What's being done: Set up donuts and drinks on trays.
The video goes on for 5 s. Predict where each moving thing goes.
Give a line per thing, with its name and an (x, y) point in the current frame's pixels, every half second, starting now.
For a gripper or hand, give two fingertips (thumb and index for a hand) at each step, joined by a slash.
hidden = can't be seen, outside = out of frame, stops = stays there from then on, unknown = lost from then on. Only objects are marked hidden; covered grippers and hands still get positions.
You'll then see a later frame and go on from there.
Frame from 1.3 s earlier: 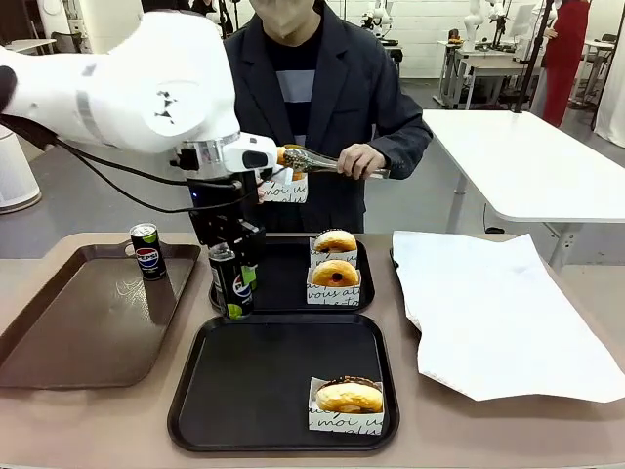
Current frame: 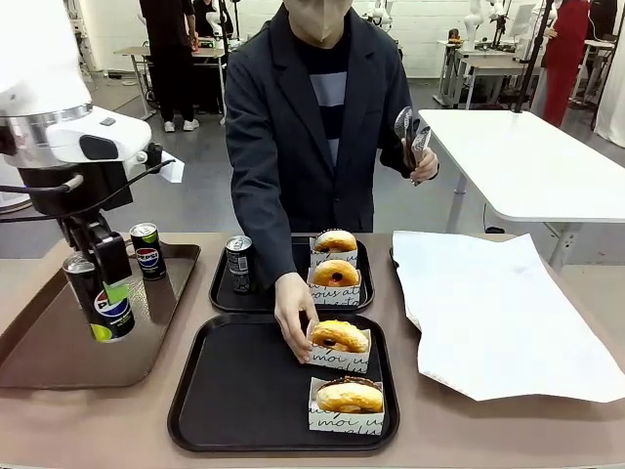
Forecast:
black Pepsi can: (99, 297) (135, 297) (186, 302) (237, 308) (237, 313) stops
metal tongs: (412, 144) (398, 149) (373, 150) (348, 151) (354, 154) (360, 156) (368, 162) stops
hand on the left: (316, 323)/(311, 350) (303, 213)/(298, 225) outside outside outside outside outside outside outside outside outside
hand on the right: (427, 153)/(412, 174) (410, 163)/(392, 182) (386, 165)/(369, 182) (362, 166)/(347, 182) (369, 168)/(351, 185) (375, 170)/(355, 188) (382, 177)/(362, 193) stops
robot's left gripper: (122, 298)/(105, 280) (149, 301)/(132, 283) (228, 297)/(209, 283) (252, 312)/(234, 297) (256, 319)/(235, 299) (255, 304)/(226, 280) (226, 285)/(188, 262) (209, 285)/(168, 265) (215, 271)/(175, 256) (104, 186)/(82, 209) (37, 212)/(27, 249)

